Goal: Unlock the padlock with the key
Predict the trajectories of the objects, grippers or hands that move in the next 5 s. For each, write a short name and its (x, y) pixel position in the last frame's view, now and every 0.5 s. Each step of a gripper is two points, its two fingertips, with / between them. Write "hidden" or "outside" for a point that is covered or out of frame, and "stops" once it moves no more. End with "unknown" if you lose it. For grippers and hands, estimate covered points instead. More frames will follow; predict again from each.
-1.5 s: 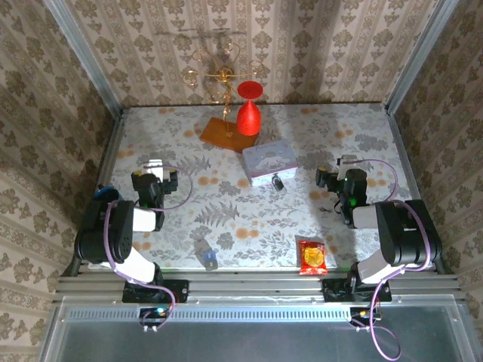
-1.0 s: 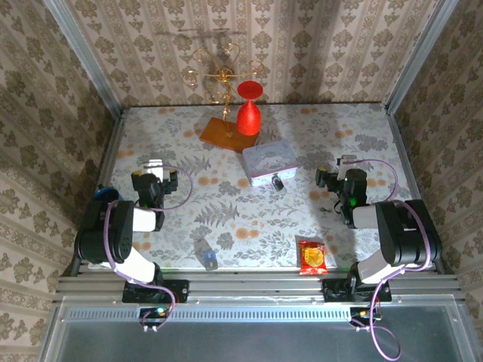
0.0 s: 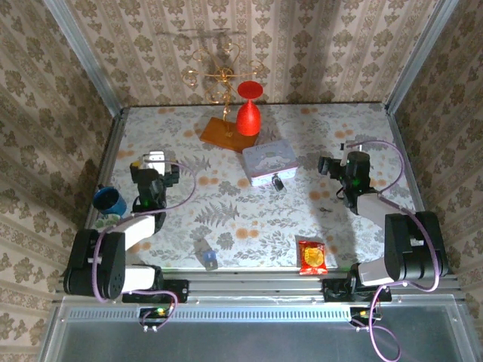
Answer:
small metal key: (325, 210) (325, 210) (325, 210) (325, 210) hidden hidden hidden hidden hidden hidden (284, 176)
robot's left gripper: (141, 162)/(169, 161) (173, 156)/(199, 153) (194, 165)/(220, 163) (192, 164)/(218, 161) (190, 163)/(217, 161) (187, 163)/(213, 160) (186, 163)/(212, 160) (183, 162)/(210, 159) (182, 162)/(209, 159) (189, 160)/(216, 159) (226, 154)/(244, 165)
robot's right gripper: (325, 158)/(351, 159) (311, 155)/(336, 158) (296, 159)/(318, 162) (318, 181)/(337, 185) (323, 212)/(333, 212) (317, 210)/(327, 208) (316, 209)/(325, 206) (316, 210)/(325, 207) (319, 209)/(320, 209) (304, 194)/(305, 194) (285, 176)/(286, 176)

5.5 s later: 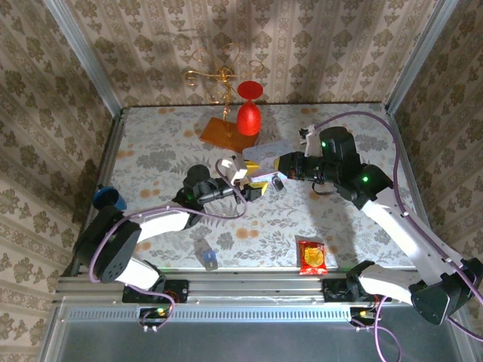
small metal key: (272, 164) (271, 167) (271, 167) (270, 167) (266, 172) (247, 183) (236, 191) stops
robot's left gripper: (259, 167)/(267, 182) (271, 171)/(277, 185) (271, 167)/(275, 173) (272, 167)/(273, 171) (264, 171)/(264, 172) (243, 184)/(243, 185) (235, 193)/(235, 193) stops
robot's right gripper: (276, 164)/(276, 164) (274, 168)/(274, 168) (272, 167)/(272, 167) (272, 167)/(272, 168) (272, 169)/(280, 169) (269, 173)/(279, 163) (250, 182)/(255, 176) (242, 188)/(245, 184) (237, 192)/(238, 189) (239, 195)/(242, 191) (242, 193)/(242, 192)

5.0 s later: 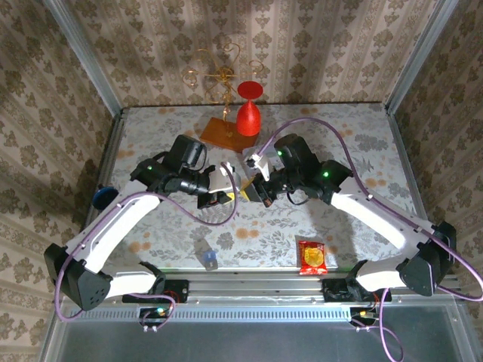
small metal key: (239, 194) (266, 184) (294, 174) (322, 178) (333, 180) (336, 182) (336, 183) (334, 186) (329, 197) (318, 206) (309, 199)
robot's left gripper: (235, 196)/(235, 196) (224, 173)/(229, 194) (221, 156)/(243, 168) (249, 180)/(271, 180) (266, 182)/(286, 179) (270, 183)/(287, 181) (268, 181)/(283, 178) (272, 180)/(279, 179) (268, 181)/(275, 180) (271, 184)/(278, 181) (278, 181)/(284, 177)
robot's right gripper: (242, 193)/(242, 192) (259, 187)/(260, 186) (296, 175)/(296, 175) (326, 177)/(327, 177) (337, 181)/(337, 181) (341, 183)/(341, 184) (339, 186)/(340, 186) (337, 188)/(338, 188) (334, 198)/(334, 199) (320, 209)/(320, 209) (310, 201)/(311, 201)

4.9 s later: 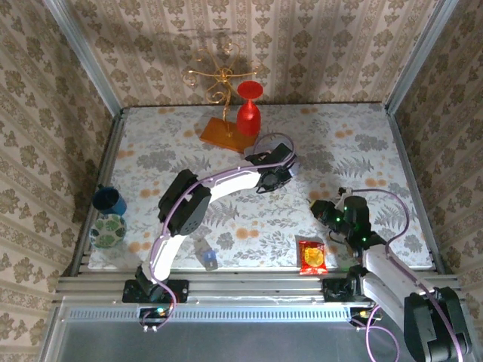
small metal key: (309, 201) (305, 191) (301, 187) (298, 183) (296, 181) (296, 182) (301, 186) (298, 188) (298, 185) stops
robot's left gripper: (277, 182)/(283, 178) (283, 175)/(289, 171) (286, 176)/(292, 171) stops
robot's right gripper: (311, 204)/(311, 204) (308, 193)/(308, 194) (302, 189)/(302, 189) (298, 183)/(298, 183) (300, 183)/(300, 183) (298, 183)/(298, 183) (303, 187)/(304, 187) (300, 189)/(301, 189) (300, 186)/(300, 186) stops

